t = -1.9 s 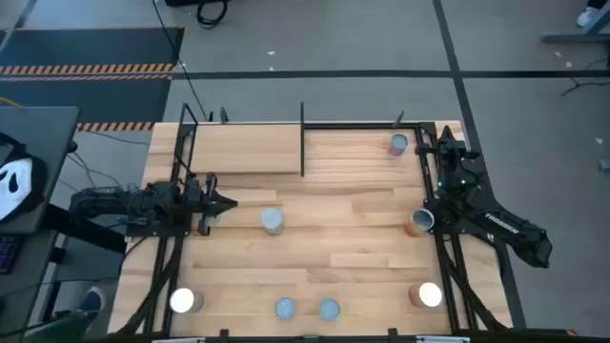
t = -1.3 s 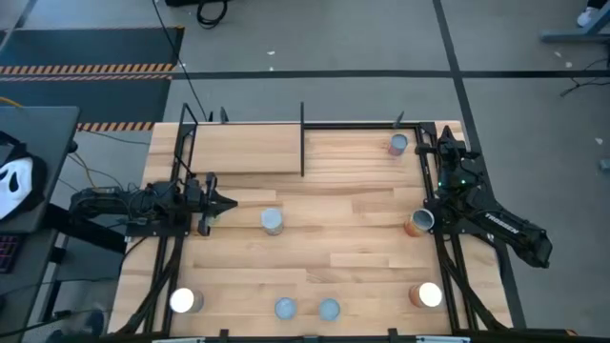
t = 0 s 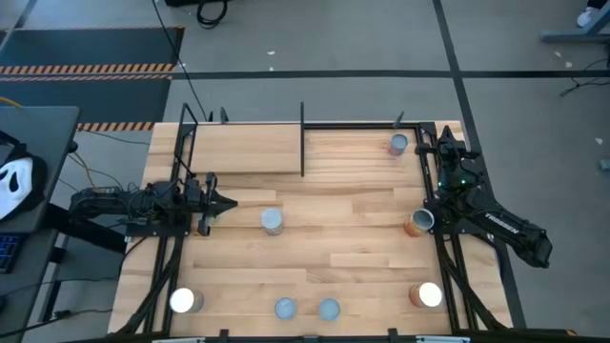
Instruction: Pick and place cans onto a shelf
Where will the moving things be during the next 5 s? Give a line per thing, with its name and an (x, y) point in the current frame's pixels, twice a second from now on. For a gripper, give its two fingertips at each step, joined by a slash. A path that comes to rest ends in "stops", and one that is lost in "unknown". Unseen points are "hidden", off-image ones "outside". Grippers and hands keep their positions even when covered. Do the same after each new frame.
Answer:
silver-topped can with yellowish label: (273, 221) (273, 221) (273, 221) (273, 221) (273, 221) (273, 221) (273, 221) hidden hidden hidden (268, 144)
robot's left gripper: (238, 203)/(238, 205) (238, 203)/(238, 205) (227, 178)/(227, 179) (232, 177)/(232, 177) (248, 194)/(249, 204) (257, 201)/(261, 224) (269, 208)/(269, 232) (277, 211)/(278, 230) (269, 188)/(267, 207) (245, 137)/(244, 155) (272, 135)/(268, 152)

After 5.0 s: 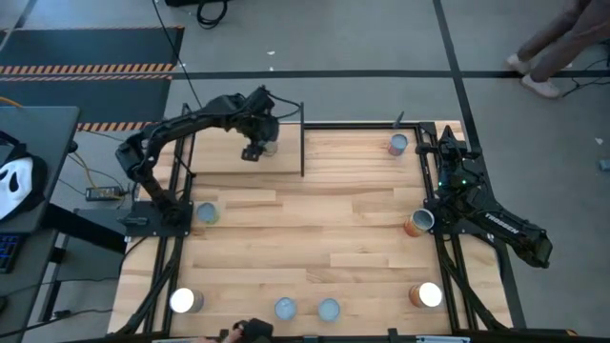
silver-topped can with yellowish label: (268, 144) (273, 147) (277, 149) stops
white-topped can with pale label: (186, 301) (186, 301) (186, 301) (186, 301) (186, 301) (186, 301) (186, 301) (189, 300) (203, 287) (221, 285) (236, 262)
robot's left gripper: (272, 135)/(268, 152) (286, 142)/(281, 162) (289, 133)/(286, 154) (271, 163)/(276, 180) (218, 255)/(227, 272) (183, 293)/(182, 317) (164, 289)/(161, 313) (174, 288)/(170, 312) (203, 281)/(204, 303) (220, 279)/(220, 297) (232, 271)/(229, 298)

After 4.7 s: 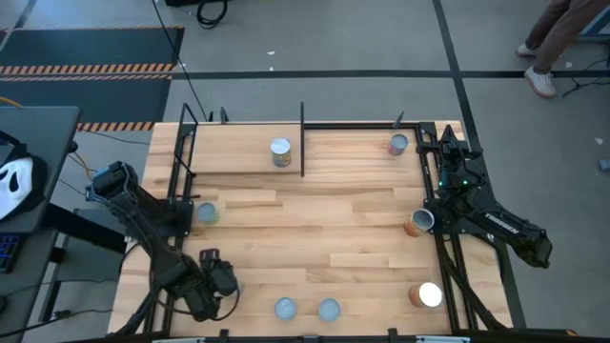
white-topped can with pale label: (228, 285) (241, 248) (254, 210) (255, 149) (254, 99) (280, 118) (286, 129) stops
robot's left gripper: (223, 275)/(223, 298) (236, 267)/(233, 293) (254, 230)/(253, 251) (250, 126)/(259, 143) (260, 87)/(271, 100) (274, 108)/(287, 117) (281, 117)/(291, 128) (282, 116)/(291, 129) (283, 113)/(292, 127) (278, 105)/(289, 121) (282, 113)/(294, 128)

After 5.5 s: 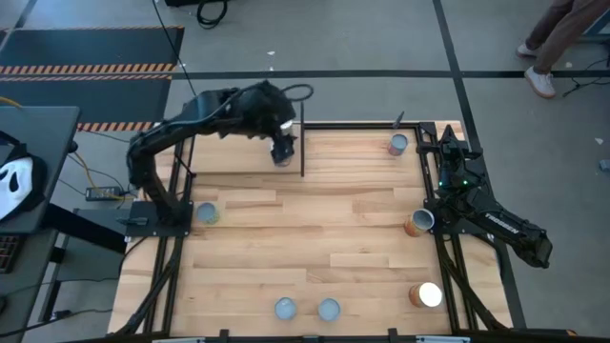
can with orange label: (418, 223) (418, 223) (418, 223) (418, 223) (418, 223) (418, 223) (418, 224) (417, 225) (416, 227) (378, 220) (331, 212)
robot's left gripper: (287, 119)/(296, 139) (252, 128)/(257, 145) (229, 131)/(235, 147) (226, 133)/(231, 149) (222, 155)/(223, 172) (224, 167)/(227, 182) (234, 183)/(238, 199) (234, 184)/(238, 200) (234, 182)/(239, 198) (232, 173)/(235, 191) (215, 143)/(217, 161)
robot's right gripper: (447, 126)/(448, 126) (446, 126)/(447, 126) (425, 123)/(425, 123) (391, 172)/(391, 172) (404, 217)/(412, 201) (429, 230)/(431, 205) (424, 230)/(422, 206) (424, 232)/(420, 208) (426, 237)/(420, 214) (399, 231)/(398, 212) (298, 213)/(308, 197)

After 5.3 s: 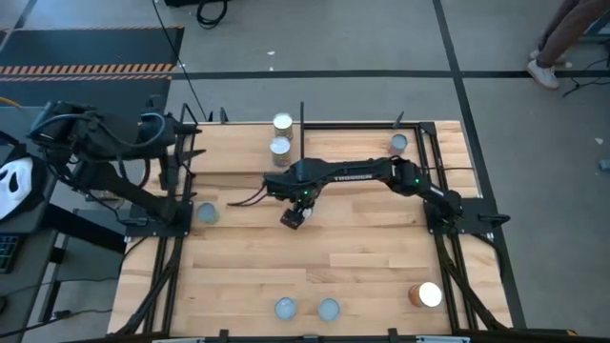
can with orange label: (303, 208) (297, 210) (290, 211) (284, 210) (282, 210) (283, 210) (284, 211) hidden hidden hidden hidden
robot's left gripper: (203, 133)/(207, 151) (201, 134)/(205, 151) (209, 152)/(213, 168) (218, 168)/(224, 182) (224, 169)/(231, 192) (273, 186)/(264, 209) (283, 192)/(273, 212) (285, 192)/(276, 211) (293, 193)/(286, 213) (281, 197)/(277, 218) (274, 204)/(276, 227)
robot's right gripper: (297, 221)/(307, 205) (296, 220)/(304, 200) (309, 207)/(309, 185) (306, 194)/(307, 171) (325, 175)/(333, 151) (341, 182)/(351, 159) (346, 193)/(354, 168) (352, 190)/(360, 165) (353, 194)/(360, 169) (365, 178)/(375, 153) (372, 179)/(381, 153)

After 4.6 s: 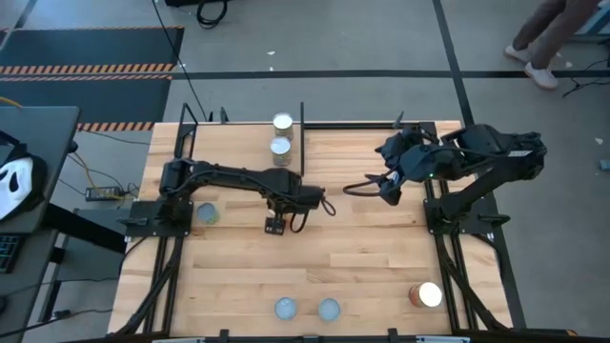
can with orange label: hidden hidden (281, 212) (281, 212) (287, 213) (290, 216) (278, 212) (253, 168) (245, 141) (247, 140) (251, 145)
robot's left gripper: (279, 200)/(276, 222) (272, 200)/(276, 223) (263, 189)/(271, 211) (266, 198)/(269, 219) (282, 202)/(284, 223) (295, 204)/(297, 225) (286, 203)/(291, 220) (237, 150)/(247, 165) (240, 128)/(253, 137) (237, 127)/(253, 134) (244, 138)/(258, 146)
robot's right gripper: (366, 176)/(376, 151) (376, 182)/(384, 155) (377, 183)/(386, 158) (366, 199)/(372, 174) (355, 194)/(360, 170) (353, 192)/(359, 168) (349, 189)/(354, 165) (344, 185)/(349, 161) (341, 180)/(346, 157) stops

